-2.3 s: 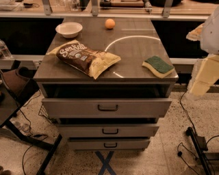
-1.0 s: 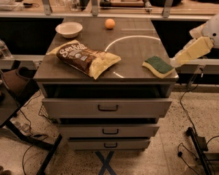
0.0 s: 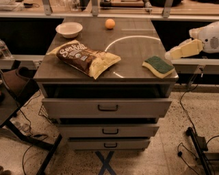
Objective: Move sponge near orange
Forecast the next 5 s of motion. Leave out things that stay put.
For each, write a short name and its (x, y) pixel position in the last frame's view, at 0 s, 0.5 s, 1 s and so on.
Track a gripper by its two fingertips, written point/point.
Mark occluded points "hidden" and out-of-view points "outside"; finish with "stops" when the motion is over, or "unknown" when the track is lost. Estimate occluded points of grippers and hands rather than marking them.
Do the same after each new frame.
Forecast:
robot gripper: (166, 56)/(190, 32) (167, 58)/(189, 35) (169, 63)/(189, 39) (169, 69)/(187, 42) (166, 76)/(184, 48) (161, 80)/(178, 52) (157, 78)/(168, 60) (157, 78)/(166, 62) (156, 77)/(164, 63) stops

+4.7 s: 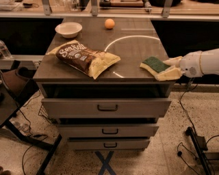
robot gripper: (156, 77)/(163, 63) (156, 77)/(163, 63) (156, 77)/(163, 63) (156, 77)/(163, 63) (156, 77)/(163, 63) (156, 77)/(163, 63) (155, 77)/(162, 63) (155, 81)/(172, 55) (153, 79)/(172, 53) (152, 74)/(163, 57) (152, 71)/(159, 59)

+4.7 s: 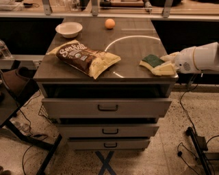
green and yellow sponge: (154, 64) (153, 64) (152, 64) (154, 49) (148, 34) (141, 22) (141, 17) (136, 18) (130, 19) (127, 20) (127, 22)
robot gripper: (152, 71)/(160, 59) (152, 71)/(159, 60) (152, 70)/(158, 59) (155, 57)/(161, 44) (149, 41)/(153, 30) (141, 27)/(145, 18) (142, 23)/(145, 13) (135, 23)/(140, 14) (129, 24)/(134, 16) (125, 25)/(131, 17) (125, 27)/(130, 19)

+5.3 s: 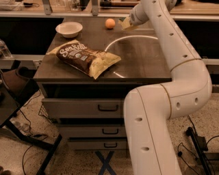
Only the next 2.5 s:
green and yellow sponge: (127, 23) (129, 23) (131, 24) (131, 25) (131, 29) (132, 33)
robot gripper: (125, 28)/(130, 21) (126, 28)/(132, 21) (128, 28)/(134, 21) (127, 29)/(134, 22) (122, 31)/(137, 21) (117, 32)/(141, 19)

